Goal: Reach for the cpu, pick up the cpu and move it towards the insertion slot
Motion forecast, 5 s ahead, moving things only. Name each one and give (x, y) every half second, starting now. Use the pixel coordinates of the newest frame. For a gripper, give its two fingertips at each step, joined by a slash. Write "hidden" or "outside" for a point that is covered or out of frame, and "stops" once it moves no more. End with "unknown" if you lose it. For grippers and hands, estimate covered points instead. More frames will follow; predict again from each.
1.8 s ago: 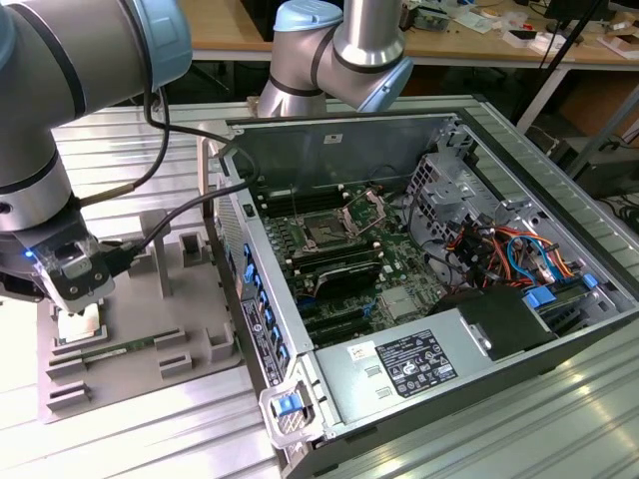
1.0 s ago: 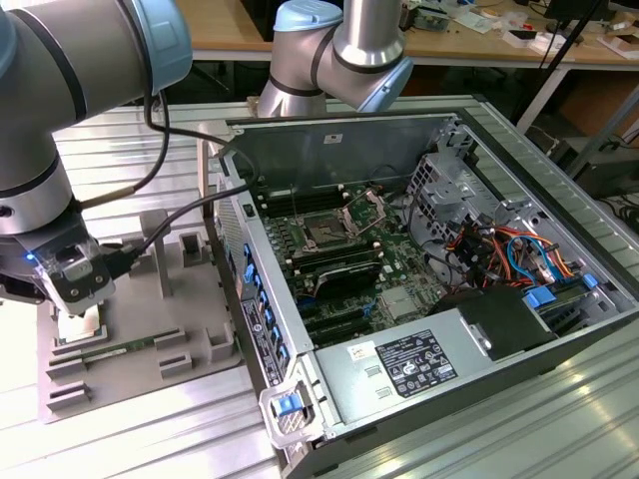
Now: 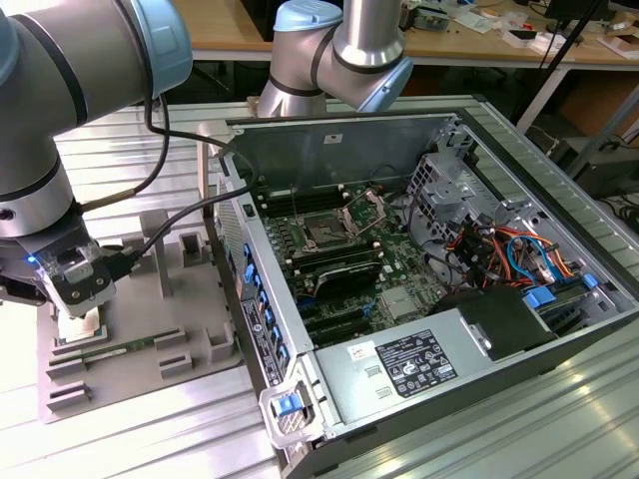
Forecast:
gripper: (78, 308)/(78, 308) (81, 308)/(75, 309) (93, 305)/(63, 311) (99, 303)/(55, 312) (99, 303)/(55, 312) (99, 303)/(55, 312) (99, 303)/(55, 312) stops

